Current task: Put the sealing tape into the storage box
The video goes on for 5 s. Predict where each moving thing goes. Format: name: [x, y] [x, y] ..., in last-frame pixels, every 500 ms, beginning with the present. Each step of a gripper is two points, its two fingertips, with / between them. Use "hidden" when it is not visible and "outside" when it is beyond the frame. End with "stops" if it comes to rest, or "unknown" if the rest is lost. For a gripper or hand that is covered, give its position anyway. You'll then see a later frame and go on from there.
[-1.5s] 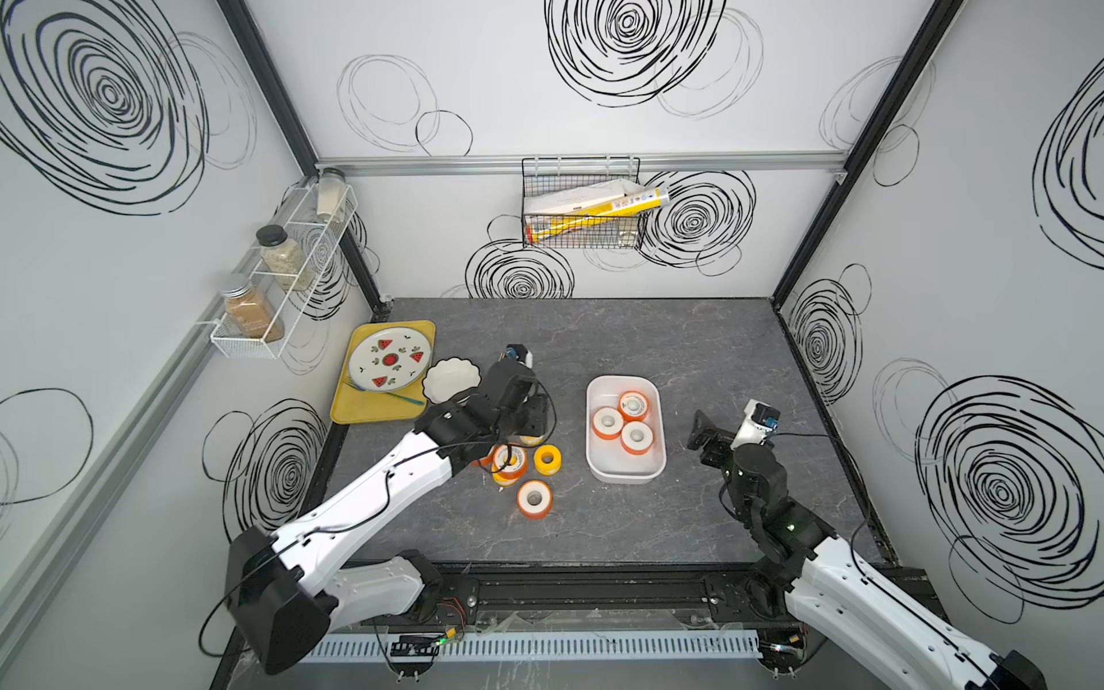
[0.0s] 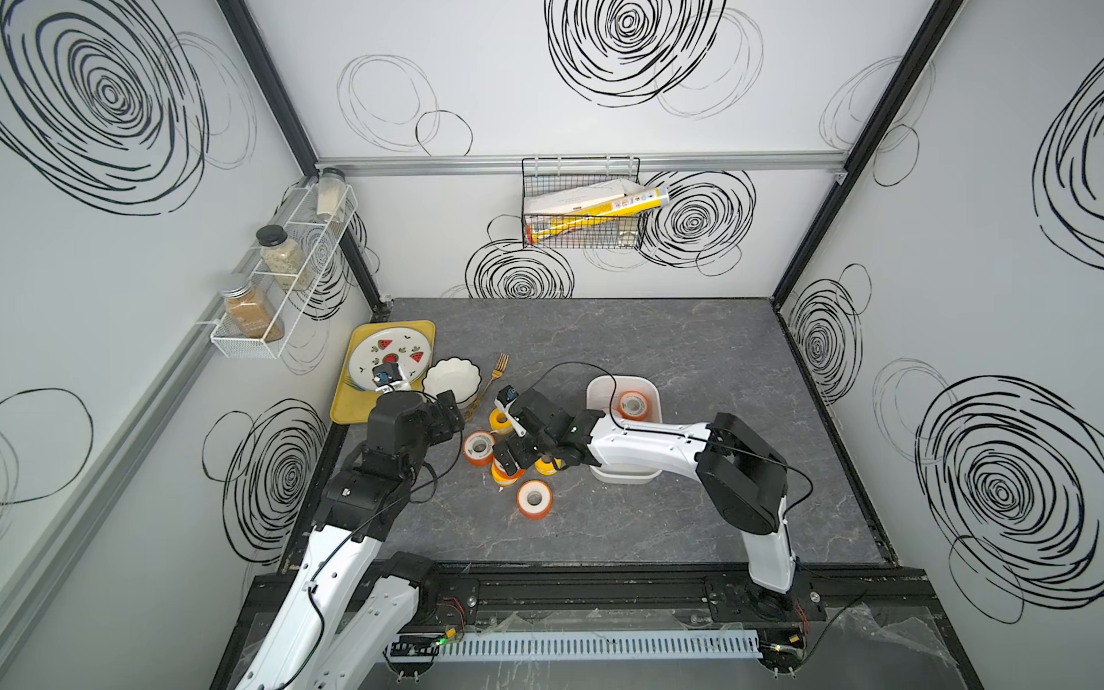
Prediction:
orange and white tape roll: [509, 461] hidden hidden hidden hidden [616, 438] [612, 443] [608, 449] stops
robot's left gripper: [407, 410]/[451, 394] [407, 410]/[451, 394] [408, 410]/[453, 395] [409, 410]/[453, 395] [409, 410]/[454, 395] [411, 410]/[455, 395] [413, 410]/[457, 395] [413, 410]/[457, 395] [414, 410]/[458, 395] [419, 410]/[462, 396] [448, 413]/[491, 406]
robot's right gripper: [495, 453]/[529, 428] [488, 460]/[521, 433] [494, 470]/[522, 445] [496, 468]/[519, 447] [515, 438]/[540, 419] [600, 422]/[628, 411] [599, 438]/[626, 428] [597, 446]/[623, 436] [594, 447]/[625, 435] [610, 430]/[639, 419] [674, 420]/[708, 422]

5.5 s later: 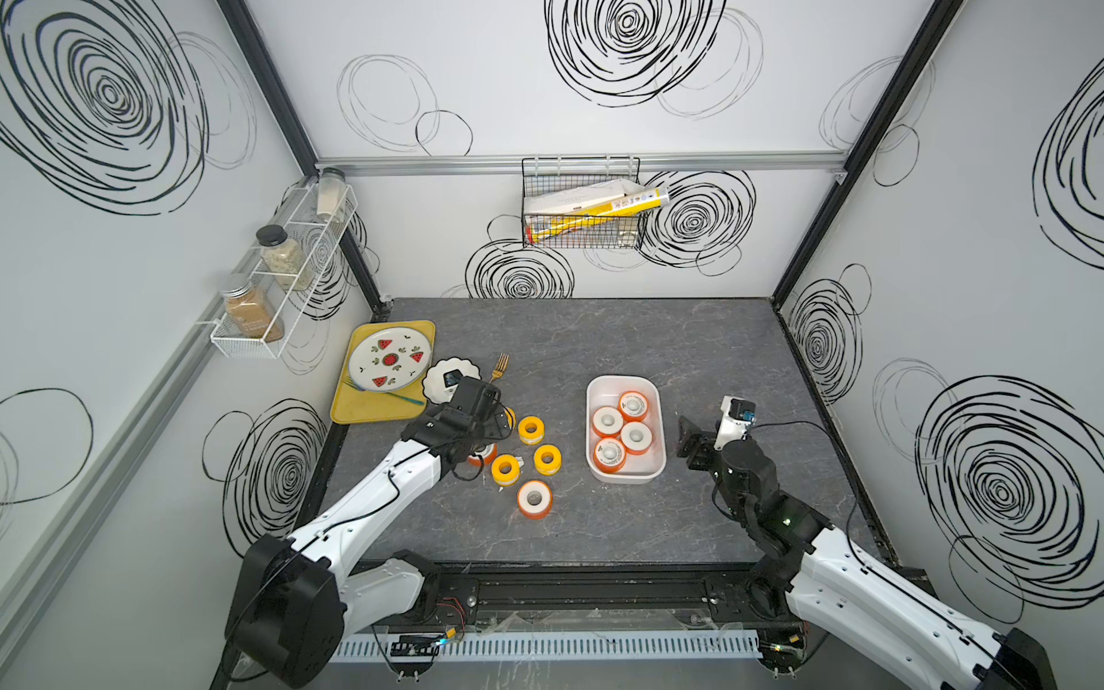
orange and white tape roll: [480, 448] hidden hidden hidden hidden hidden hidden hidden hidden hidden [635, 402]
robot's left gripper: [459, 434]/[500, 420] [459, 454]/[498, 438] [464, 454]/[497, 441] [464, 451]/[494, 439] [462, 444]/[493, 432] [516, 411]/[550, 405] [596, 394]/[629, 397] [618, 399]/[649, 405] [623, 397]/[653, 403] stops

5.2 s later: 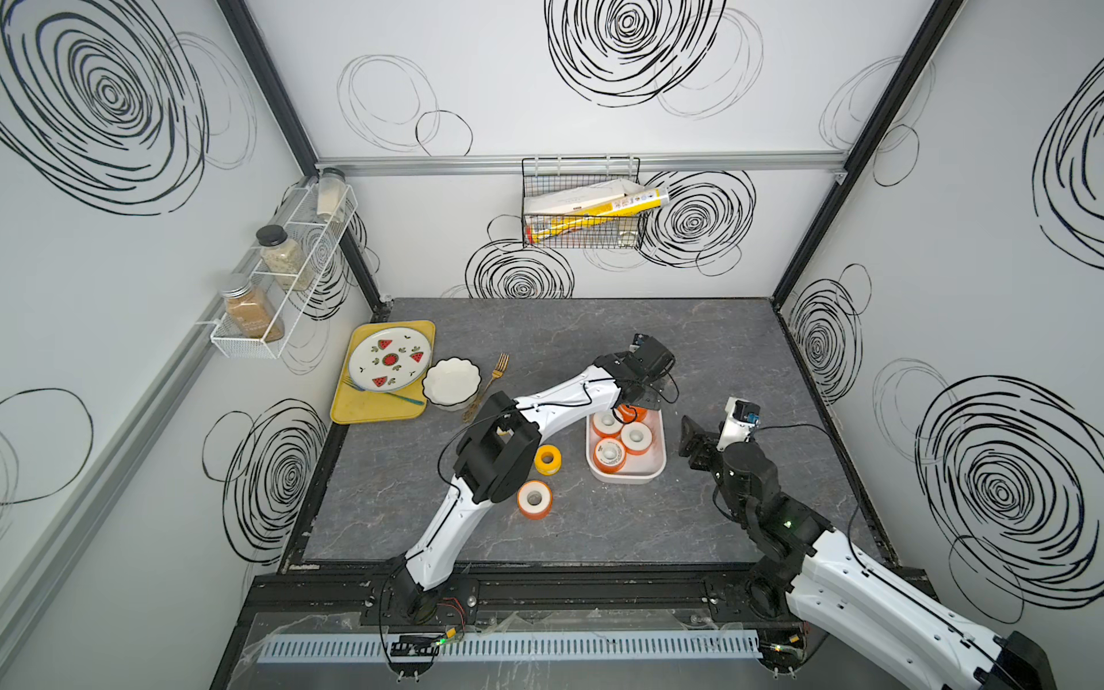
orange and white tape roll: [535, 500] [535, 500] [535, 500] [535, 500] [535, 500] [535, 500] [535, 500] [535, 500] [535, 500] hidden [599, 430]
robot's left gripper: [620, 387]/[655, 394] [591, 367]/[630, 373] [502, 390]/[543, 390] [453, 413]/[496, 409] [442, 415]/[485, 409] stops
robot's right gripper: [684, 418]/[719, 423] [683, 418]/[719, 424] [683, 418]/[719, 424] [680, 420]/[718, 426] [626, 412]/[659, 404] [537, 471]/[571, 446] [521, 502]/[553, 473] [517, 512]/[547, 483] [519, 507]/[542, 485] [523, 501]/[547, 479] [574, 433]/[602, 419]

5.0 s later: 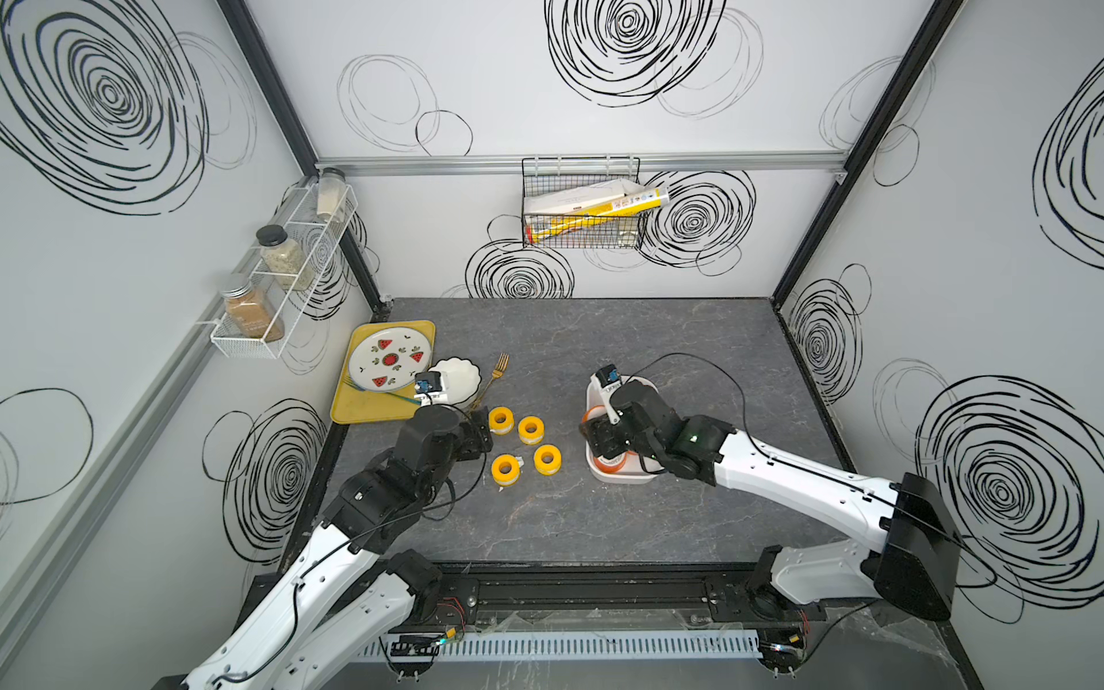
robot's right gripper: [580, 428]/[608, 415] [603, 416]/[629, 408] [593, 412]/[619, 404] [592, 413]/[618, 404] [590, 413]/[620, 404] [592, 413]/[618, 404] [593, 414]/[622, 404] [592, 413]/[623, 403] [617, 407]/[651, 398] [658, 418]/[695, 416] [679, 422]/[717, 425]

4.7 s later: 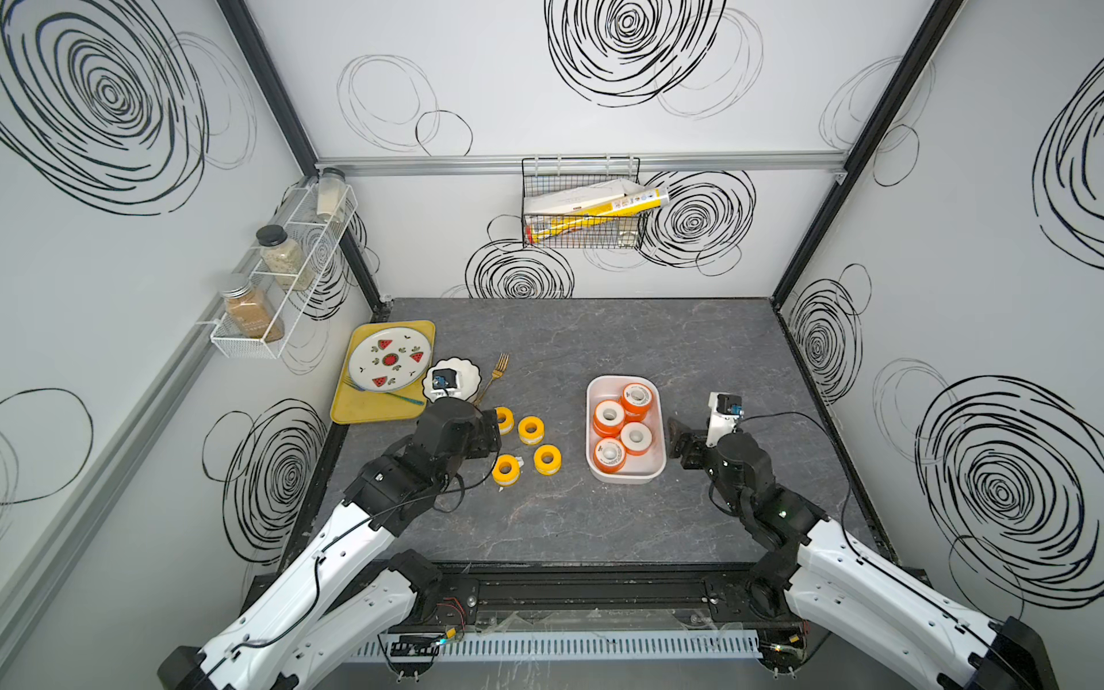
robot's left gripper: [452, 418]/[495, 414] [472, 430]/[514, 425] [475, 463]/[515, 455] [484, 461]/[522, 453] [486, 469]/[519, 463] [493, 467]/[516, 463] [509, 450]/[533, 448] [588, 420]/[612, 422] [620, 428]/[643, 432] [626, 429]/[649, 434] [626, 427]/[654, 432]

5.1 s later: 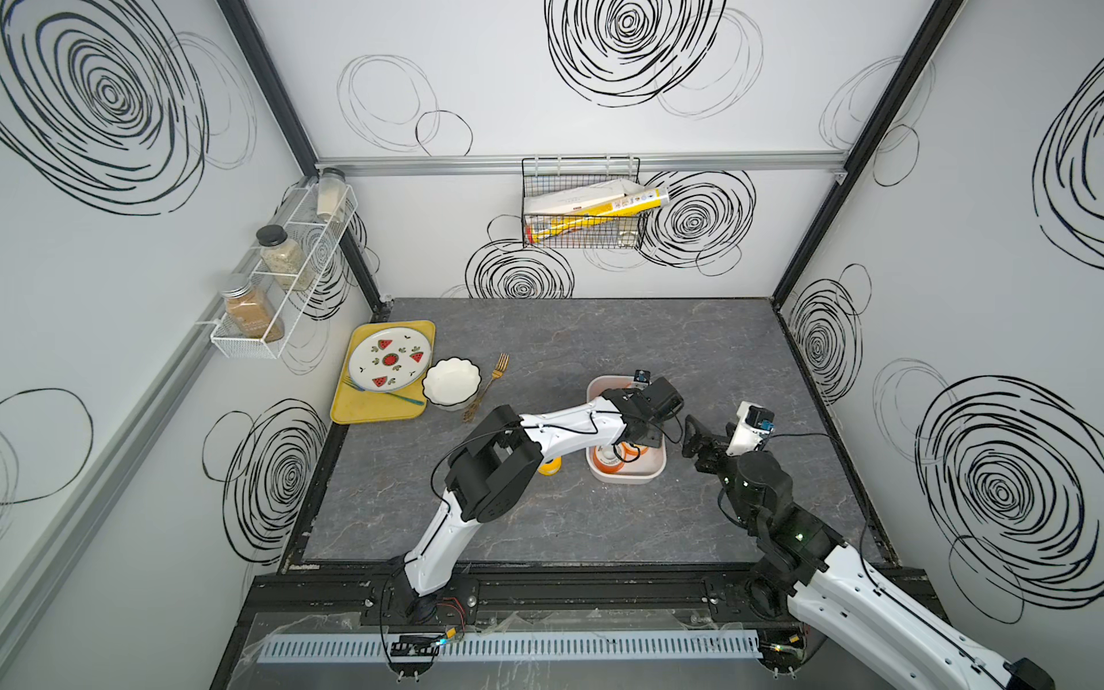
robot's left gripper: [626, 427]/[654, 432] [625, 429]/[655, 434] [624, 427]/[656, 433] [594, 402]/[629, 406] [497, 409]/[535, 407] [458, 420]/[497, 417] stops
robot's right gripper: [687, 418]/[725, 425] [687, 418]/[725, 425] [687, 418]/[725, 425] [686, 418]/[725, 425] [686, 418]/[725, 425] [685, 419]/[724, 426] [657, 409]/[693, 407] [555, 425]/[584, 405] [531, 455]/[560, 431] [530, 468]/[556, 445] [535, 466]/[552, 450]

